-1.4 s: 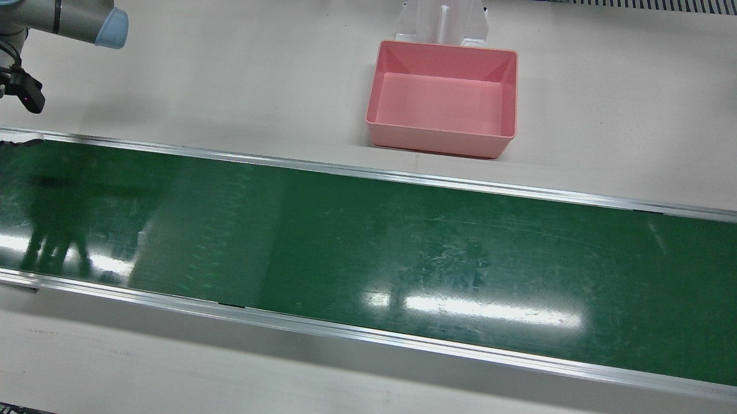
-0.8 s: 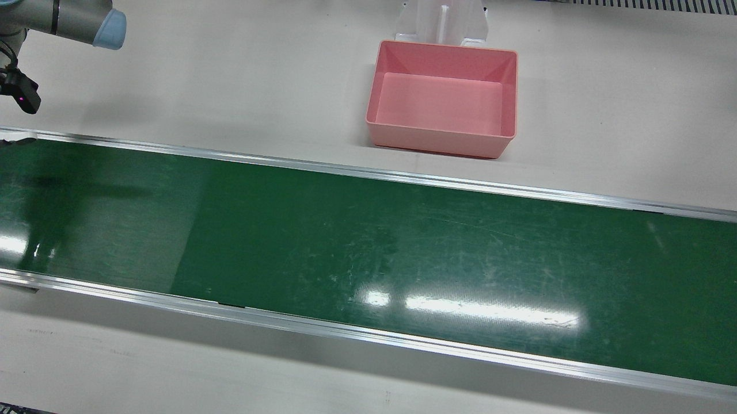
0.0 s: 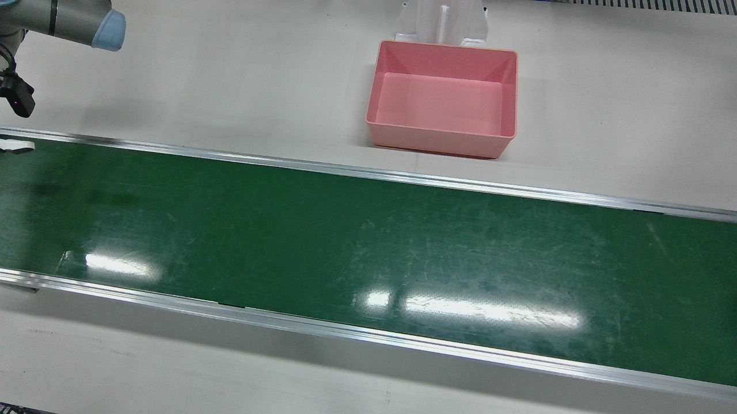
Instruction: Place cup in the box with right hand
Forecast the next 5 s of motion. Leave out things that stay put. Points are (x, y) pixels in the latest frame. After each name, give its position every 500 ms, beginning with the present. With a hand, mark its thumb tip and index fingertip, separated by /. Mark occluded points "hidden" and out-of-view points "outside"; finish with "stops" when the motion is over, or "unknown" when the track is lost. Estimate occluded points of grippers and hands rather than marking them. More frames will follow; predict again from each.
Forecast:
blue plastic cup: hidden hidden (554, 265) (504, 258) (408, 244) (320, 232) (239, 221) (163, 212) (114, 206) (89, 203) (52, 171)
white five-fingered robot hand: (35, 146)/(0, 213) (35, 150)/(0, 214) (36, 153)/(0, 216) (38, 155)/(0, 216) (40, 151)/(0, 217) (46, 149)/(0, 221) (57, 154)/(0, 226) (69, 157)/(1, 232) (85, 169)/(22, 236) (104, 190)/(61, 237) (97, 182)/(64, 204)

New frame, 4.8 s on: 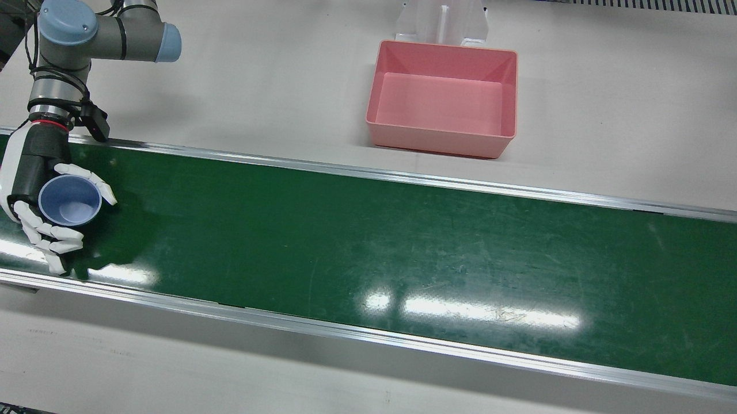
blue plastic cup: (76, 201) (28, 134) (31, 68) (114, 34) (263, 32) (328, 27) (392, 22) (408, 44) (417, 71) (417, 87) (401, 87)
white five-fingered robot hand: (114, 202)/(82, 237) (81, 155)/(47, 165) (84, 88)/(48, 96) (158, 55)/(138, 66) (291, 52)/(303, 71) (350, 32)/(369, 64) (409, 12)/(435, 56) (383, 8)/(398, 66) (343, 7)/(343, 79) (251, 35)/(229, 108) (67, 116)/(9, 166)

